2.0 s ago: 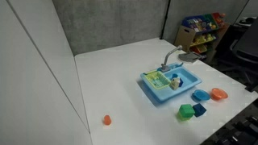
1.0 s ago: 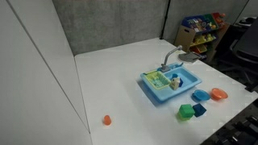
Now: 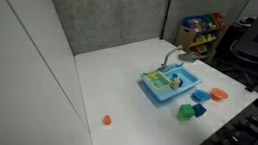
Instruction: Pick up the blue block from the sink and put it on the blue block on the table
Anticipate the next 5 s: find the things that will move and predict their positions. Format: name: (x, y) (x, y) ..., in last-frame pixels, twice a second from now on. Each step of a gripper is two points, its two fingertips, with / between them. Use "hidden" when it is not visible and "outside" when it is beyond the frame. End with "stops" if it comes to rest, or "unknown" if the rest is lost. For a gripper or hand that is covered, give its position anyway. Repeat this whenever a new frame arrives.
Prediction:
gripper: outside (248, 56)/(233, 60) (247, 57)/(232, 61) (240, 57)/(227, 59) (230, 56)/(218, 58) (222, 52)/(210, 52) (217, 52)/(205, 51) (209, 59)/(196, 58) (202, 65)/(188, 64) stops

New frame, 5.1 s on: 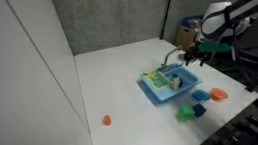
gripper: (201, 66)/(187, 66) (197, 69)/(185, 70) (193, 71)/(182, 73) (188, 72)/(178, 74) (187, 76)/(177, 77) (185, 77)/(175, 78) (183, 77)/(173, 78) (181, 78)/(171, 79) (179, 80)/(173, 81) (179, 80)/(174, 81) (184, 78)/(178, 78)

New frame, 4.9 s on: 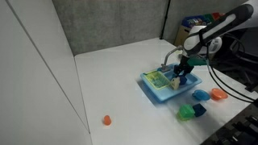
blue block: (181, 80) (188, 80) (195, 85) (199, 91) (202, 96) (205, 102) (203, 103) (202, 103) stops
gripper: (183, 78)/(177, 78) (191, 77)/(184, 78) (198, 82)/(191, 83) (201, 89)/(194, 89) (204, 95)/(196, 96) (207, 99)/(199, 100) (207, 99)/(199, 100) (207, 99)/(199, 100) (210, 97)/(197, 98) (213, 93)/(200, 95) (221, 87)/(207, 88)

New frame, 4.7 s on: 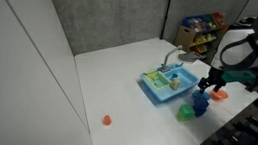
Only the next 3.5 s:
gripper: (215, 92)/(202, 93) (226, 84)/(211, 84) (245, 70)/(227, 71) outside/(245, 63) outside/(256, 57) outside outside unknown

